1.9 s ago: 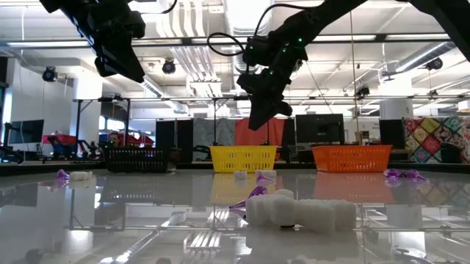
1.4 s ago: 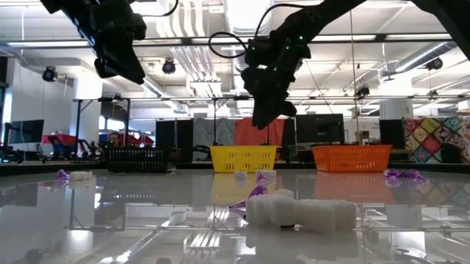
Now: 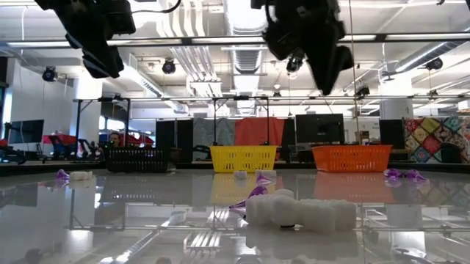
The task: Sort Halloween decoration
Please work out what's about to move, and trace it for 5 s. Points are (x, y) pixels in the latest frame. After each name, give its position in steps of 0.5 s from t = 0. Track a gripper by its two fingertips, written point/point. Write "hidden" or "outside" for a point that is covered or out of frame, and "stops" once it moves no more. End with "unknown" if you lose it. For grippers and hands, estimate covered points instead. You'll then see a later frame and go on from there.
robot's left gripper: (115, 73)/(112, 66) (110, 70)/(105, 63) (99, 66)/(92, 58) (93, 61)/(85, 53) (93, 61)/(85, 53) (94, 60)/(87, 52) (96, 59)/(89, 51) (96, 59)/(89, 50) (101, 51)/(94, 43) (107, 50)/(102, 43) (107, 51)/(102, 43)
robot's right gripper: (325, 82)/(329, 88) (395, 54)/(399, 58) outside outside outside outside outside outside outside outside outside

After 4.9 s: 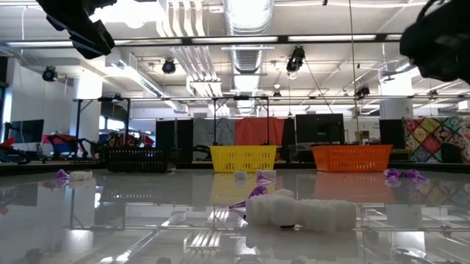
white plastic vampire teeth: hidden hidden hidden hidden hidden hidden (416, 142) (344, 111) (349, 136) hidden hidden
robot's left gripper: (107, 51)/(102, 43) (107, 51)/(102, 43) (107, 50)/(102, 43) (107, 50)/(102, 43) (107, 50)/(102, 43) (107, 50)/(102, 42) (120, 60)/(119, 56) (125, 65)/(124, 60) (129, 69)/(129, 65) (129, 70)/(129, 65) (112, 87)/(113, 81)
robot's right gripper: outside outside outside outside outside outside (383, 124)/(383, 124) (341, 109)/(341, 109) (345, 132)/(345, 132) (347, 151)/(351, 152) (326, 122)/(335, 125)

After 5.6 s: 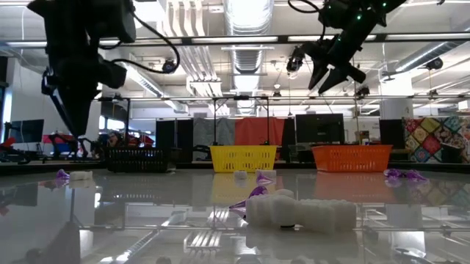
small black decoration: hidden hidden hidden hidden hidden (158, 116) (207, 109) (228, 125) hidden hidden hidden
robot's left gripper: (76, 133)/(80, 132) (76, 157)/(80, 159) (69, 173)/(72, 175) (71, 175)/(71, 175) (83, 158)/(83, 158) (164, 104)/(164, 104) (210, 104)/(210, 104) (222, 126)/(222, 126) (227, 136)/(228, 135) (223, 135)/(224, 130) (194, 115)/(194, 109)
robot's right gripper: (309, 90)/(317, 94) (313, 96)/(321, 100) (311, 96)/(319, 99) (311, 95)/(318, 99) (311, 95)/(318, 99) (310, 95)/(318, 98) (310, 94)/(317, 98) (310, 94)/(317, 98) (310, 94)/(317, 98) (309, 94)/(317, 98) (300, 83)/(306, 90)

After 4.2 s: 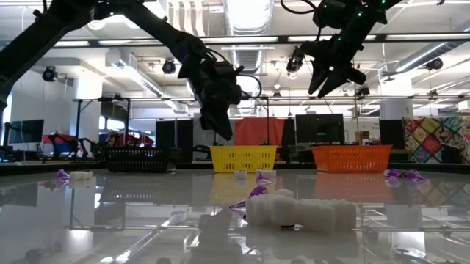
purple bird skull: (263, 177) (263, 177) (263, 177) (263, 177) (263, 177) (263, 177) (263, 177) (263, 177) (266, 177) (270, 176) (268, 163)
robot's left gripper: (228, 136)/(229, 133) (213, 127)/(214, 122) (177, 111)/(176, 104) (147, 94)/(146, 86) (138, 68)/(136, 59) (135, 61)/(132, 53) (135, 62)/(132, 53) (136, 61)/(132, 53) (135, 62)/(131, 53) (135, 62)/(131, 54) (132, 63)/(128, 55)
robot's right gripper: (310, 94)/(317, 98) (306, 91)/(313, 96) (298, 80)/(303, 88) (287, 70)/(291, 80) (258, 83)/(262, 95) (258, 139)/(263, 149) (251, 142)/(260, 151) (253, 156)/(264, 164) (259, 180)/(271, 186) (276, 187)/(276, 187) (268, 162)/(268, 162)

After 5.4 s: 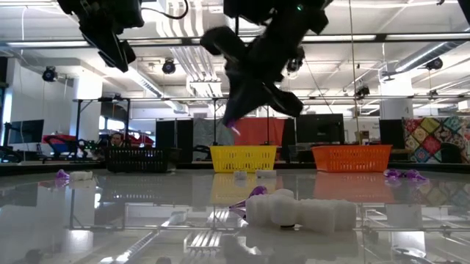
purple bird skull: (232, 126) (213, 107) (197, 94) (180, 105) (158, 121) (158, 124) hidden hidden hidden hidden hidden
robot's left gripper: (124, 69)/(119, 62) (119, 59)/(114, 52) (119, 59)/(114, 52) (122, 60)/(118, 54) (121, 59)/(117, 53) (121, 59)/(117, 53) (120, 59)/(117, 53) (113, 62)/(110, 55) (108, 81)/(104, 74) (101, 76)/(97, 69) (100, 72)/(96, 66)
robot's right gripper: (225, 119)/(225, 119) (203, 95)/(203, 95) (198, 86)/(198, 86) (178, 99)/(178, 99) (155, 117)/(155, 117) (159, 122)/(160, 123) (158, 119)/(163, 125) (191, 101)/(197, 107) (256, 112)/(262, 115) (287, 102)/(294, 104) (314, 63)/(323, 70)

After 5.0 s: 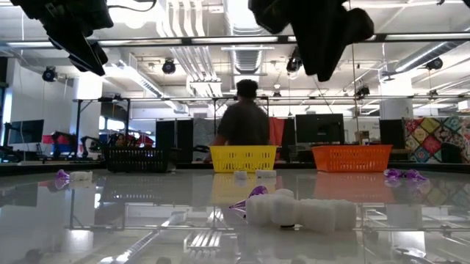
white plastic vampire teeth: (314, 213) (314, 213) (314, 213) (314, 213) (311, 210) (306, 208) (311, 155) (322, 116) (310, 94) (328, 113) (347, 132)
robot's left gripper: (100, 72)/(96, 66) (100, 72)/(96, 66) (100, 73)/(96, 66) (101, 74)/(96, 67) (101, 75)/(97, 68) (101, 75)/(96, 68) (101, 75)/(97, 68) (101, 75)/(97, 68) (101, 75)/(97, 68) (108, 75)/(106, 69) (115, 75)/(115, 68)
robot's right gripper: (314, 63)/(323, 70) (319, 4)/(321, 33) (303, 67)/(302, 95) (335, 139)/(328, 155) (343, 194)/(335, 203) (337, 201)/(336, 201) (339, 127)/(339, 127) (334, 102)/(334, 102) (316, 91)/(316, 91) (334, 112)/(334, 112) (356, 131)/(356, 131)

